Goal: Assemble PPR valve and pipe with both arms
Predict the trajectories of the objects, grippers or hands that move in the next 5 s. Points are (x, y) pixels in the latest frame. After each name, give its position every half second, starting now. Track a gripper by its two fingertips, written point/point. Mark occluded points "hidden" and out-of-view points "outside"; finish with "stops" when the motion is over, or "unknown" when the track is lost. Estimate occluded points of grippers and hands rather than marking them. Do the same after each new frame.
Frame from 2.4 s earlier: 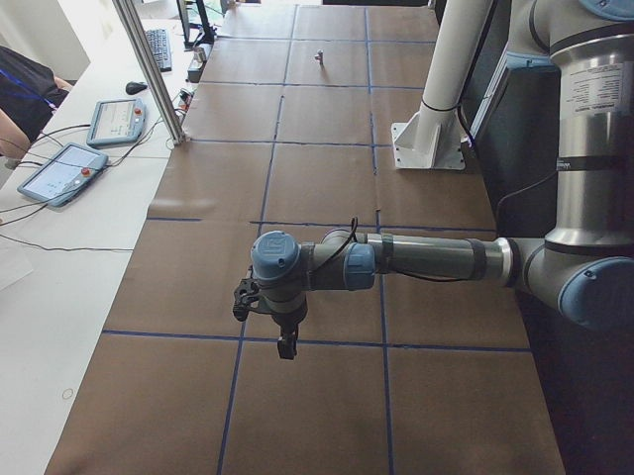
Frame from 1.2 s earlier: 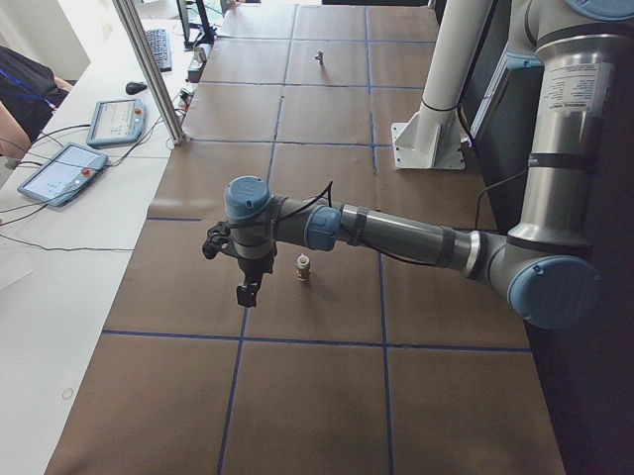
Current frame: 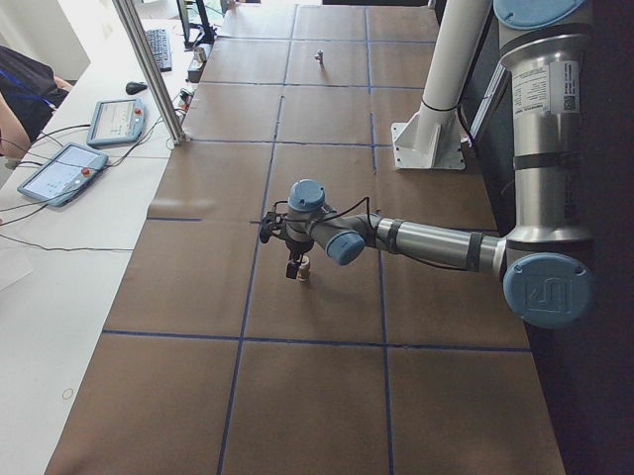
white and brass PPR fitting: (303, 267) (303, 267) (302, 253) (300, 231) (302, 203) (310, 161) (316, 130) (314, 131) stops
robot's left gripper: (293, 277)/(300, 251) (297, 275)/(304, 250) (299, 268)/(302, 259) (298, 252)/(300, 243) (298, 198)/(299, 189) (316, 147)/(315, 140) (316, 127)/(313, 122) (314, 131)/(311, 126) (314, 133)/(311, 128) (316, 133)/(310, 119) (317, 138)/(316, 122)

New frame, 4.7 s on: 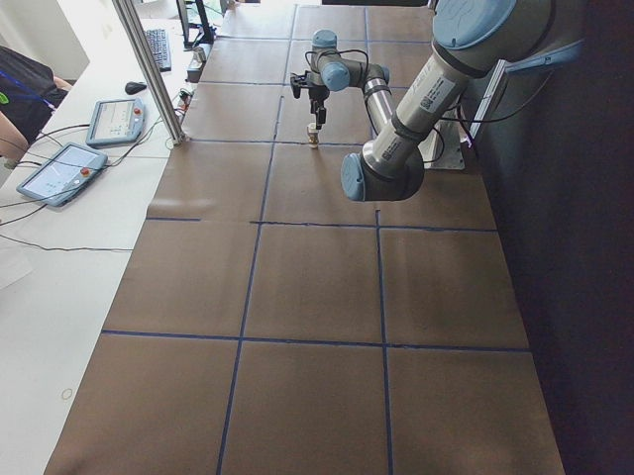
robot's left gripper: (318, 131)/(313, 116) (311, 149)/(313, 133) (284, 192)/(296, 174) (277, 269)/(293, 244) (304, 338)/(313, 303) (306, 346)/(313, 309) stops
robot's right gripper: (324, 5)/outside (324, 5)/outside (323, 4)/outside (321, 4)/outside (319, 5)/outside (317, 24)/(317, 16) (320, 45)/(320, 36) (323, 56)/(321, 47) (321, 61)/(318, 52) (321, 61)/(319, 52) (321, 60)/(320, 57)

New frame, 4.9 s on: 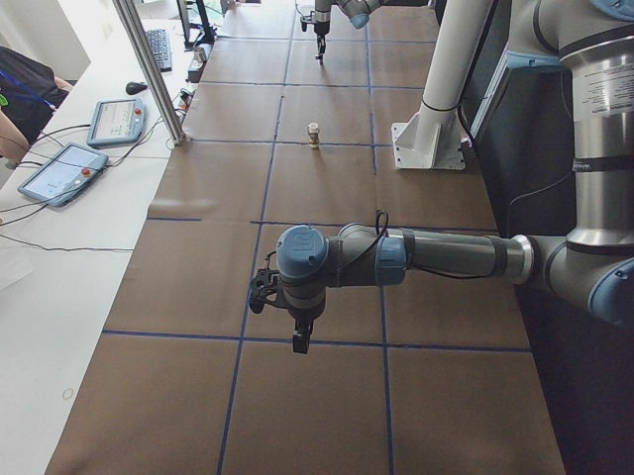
small chrome valve: (319, 57) (315, 56) (310, 66) (304, 82) (304, 96) (306, 108) (309, 118) (310, 118) stops
robot's right gripper: (321, 61)/(320, 57) (318, 59)/(317, 57) (305, 63)/(305, 60) (304, 84)/(305, 81) (302, 107)/(303, 103) (307, 119)/(306, 115) (311, 123)/(309, 119) (313, 122)/(311, 117) stops

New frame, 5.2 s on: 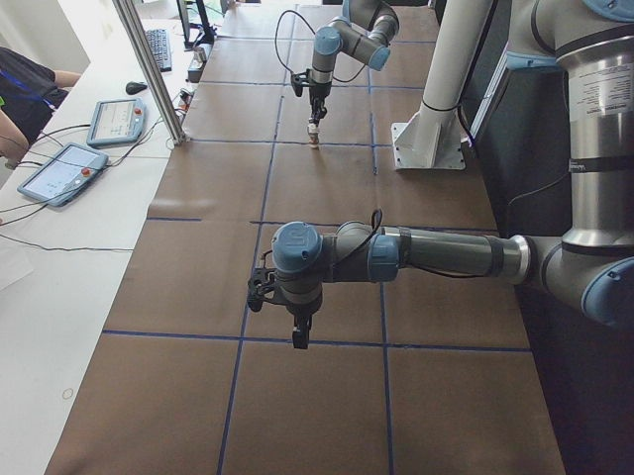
robot's right gripper: (317, 124)/(315, 119) (316, 124)/(314, 119) (315, 123)/(313, 119) (315, 123)/(313, 119) (315, 123)/(313, 119) (315, 124)/(313, 120) (315, 125)/(313, 120) (317, 128)/(311, 113) (303, 113)/(299, 99) (277, 76)/(275, 65) (274, 39)/(267, 29)

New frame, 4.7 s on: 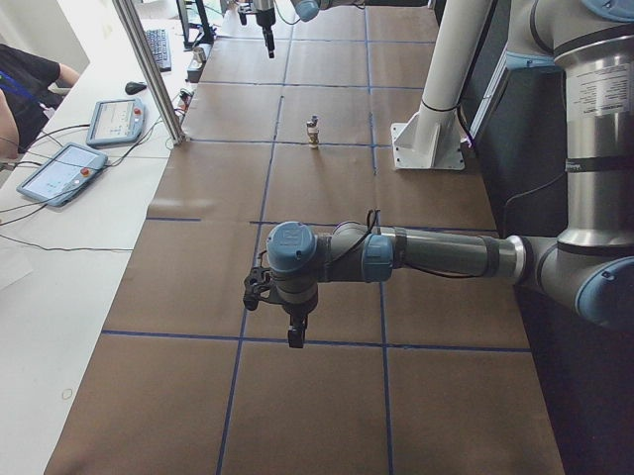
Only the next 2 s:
robot's right gripper: (272, 59)/(269, 49) (280, 22)/(272, 13) (294, 3)/outside (311, 5)/outside (317, 7)/outside

